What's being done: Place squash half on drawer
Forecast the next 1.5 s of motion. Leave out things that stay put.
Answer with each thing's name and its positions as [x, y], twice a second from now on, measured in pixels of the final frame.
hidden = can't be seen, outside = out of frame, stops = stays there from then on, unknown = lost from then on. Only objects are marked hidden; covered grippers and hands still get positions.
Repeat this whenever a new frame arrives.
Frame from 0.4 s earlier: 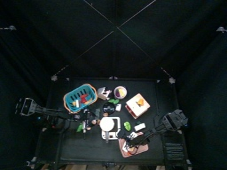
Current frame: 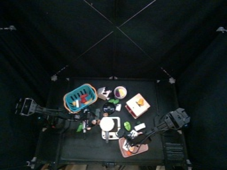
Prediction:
orange squash half: hidden [127, 115] [135, 103] [133, 104]
robot's right gripper: [127, 140] [129, 117] [136, 106] [136, 107]

